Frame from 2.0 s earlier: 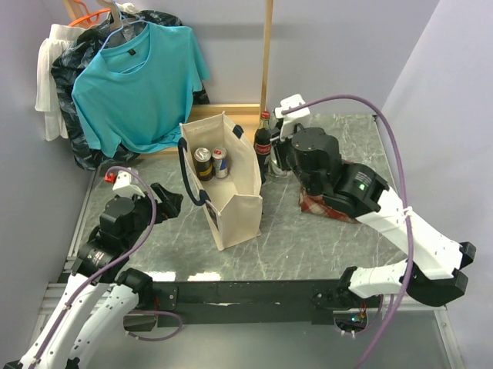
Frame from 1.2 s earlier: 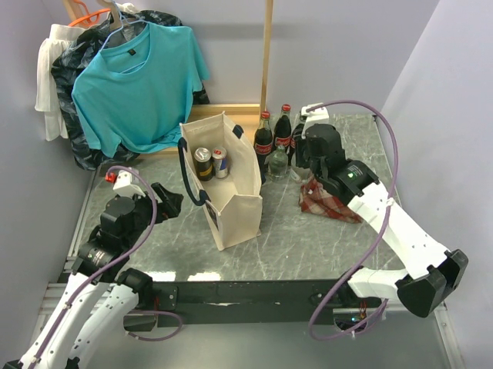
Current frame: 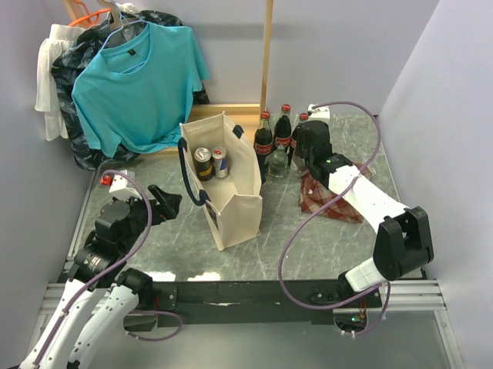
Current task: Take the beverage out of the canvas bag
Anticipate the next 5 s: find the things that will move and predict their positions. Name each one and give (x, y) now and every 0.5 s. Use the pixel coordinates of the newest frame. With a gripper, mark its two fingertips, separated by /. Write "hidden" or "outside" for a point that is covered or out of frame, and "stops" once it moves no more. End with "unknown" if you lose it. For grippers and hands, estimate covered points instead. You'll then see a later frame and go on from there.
robot's right gripper: (301, 142)/(310, 142) (299, 146)/(306, 147) (297, 145)/(305, 145) (297, 148)/(305, 149) (297, 147)/(305, 148) (297, 146)/(304, 147) (296, 146)/(305, 147) (297, 145)/(307, 146) (301, 140)/(312, 141) (310, 144)/(322, 146) (311, 153)/(324, 155)

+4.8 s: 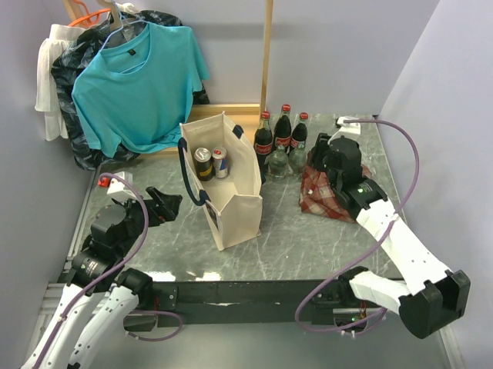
robot's right gripper: (312, 150)/(325, 152) (306, 153)/(319, 154) (271, 131)/(284, 129) (220, 148)/(232, 142) (209, 157)/(224, 149) (214, 147)/(228, 140) (218, 154)/(232, 146) (219, 158)/(233, 149) (216, 160)/(231, 150) (216, 163)/(230, 153) (212, 165)/(227, 155)

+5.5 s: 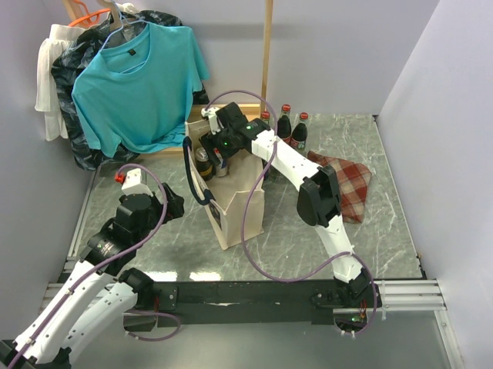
robot's left gripper: (156, 205)/(182, 198) (157, 206)/(182, 198) (157, 206)/(182, 199) (157, 206)/(183, 199) (158, 206)/(183, 199) (158, 206)/(183, 199) (159, 207)/(185, 201) (161, 209)/(187, 202) (161, 210)/(186, 204) (163, 211)/(188, 206) (155, 208)/(180, 203)
robot's right gripper: (211, 163)/(227, 151) (210, 163)/(227, 151) (209, 161)/(226, 149) (211, 159)/(223, 150) (213, 158)/(224, 151) (216, 160)/(227, 152) (217, 161)/(229, 153) (219, 159)/(230, 151) (214, 159)/(226, 150) (218, 153)/(231, 144) (220, 154)/(234, 146)

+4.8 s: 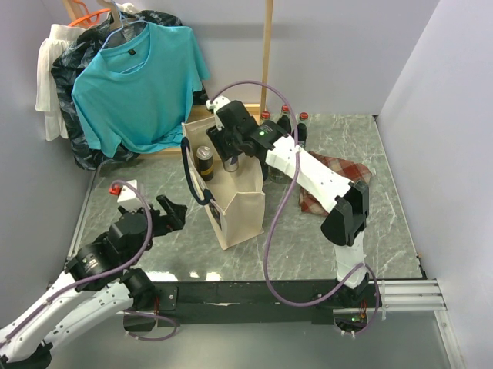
silver and blue can: (229, 158) (230, 164) (238, 169) (235, 168) (231, 168) (230, 168) (240, 159) (255, 153) (275, 164) (284, 170) (281, 172)
robot's left gripper: (160, 211)/(185, 206) (147, 207)/(172, 201) (156, 208)/(182, 202) (147, 208)/(170, 202) stops
robot's right gripper: (220, 153)/(234, 144) (220, 160)/(234, 151) (230, 164)/(245, 155) (226, 165)/(241, 155) (224, 162)/(239, 153) (222, 163)/(237, 153) (233, 153)/(250, 143) (250, 142)/(269, 133) (274, 149)/(294, 142) (286, 165)/(304, 160) (279, 165)/(296, 160)

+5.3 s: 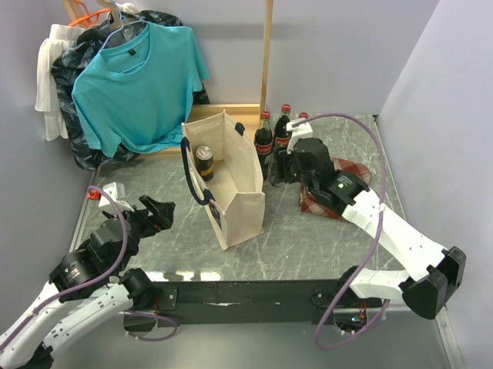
silver and blue can: (279, 172) (273, 174) (270, 175) stops
robot's right gripper: (275, 166)/(291, 161) (268, 168)/(284, 163) (264, 167)/(279, 162) (264, 168)/(279, 163) (261, 168)/(276, 163) stops

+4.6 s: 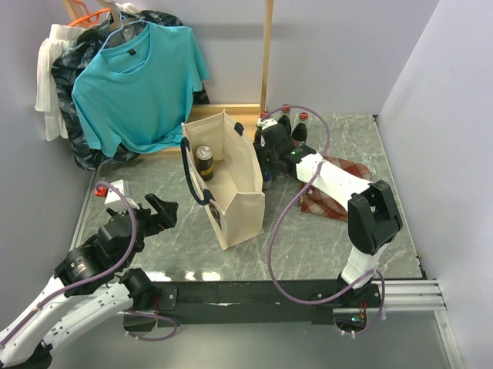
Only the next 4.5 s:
robot's right gripper: (258, 168)/(272, 164) (258, 168)/(272, 164) (258, 167)/(274, 162) (259, 162)/(276, 158) (264, 145)/(284, 141) (262, 142)/(285, 136) (247, 143)/(268, 134) (218, 147)/(239, 135) (211, 152)/(232, 140) (205, 156)/(225, 143)

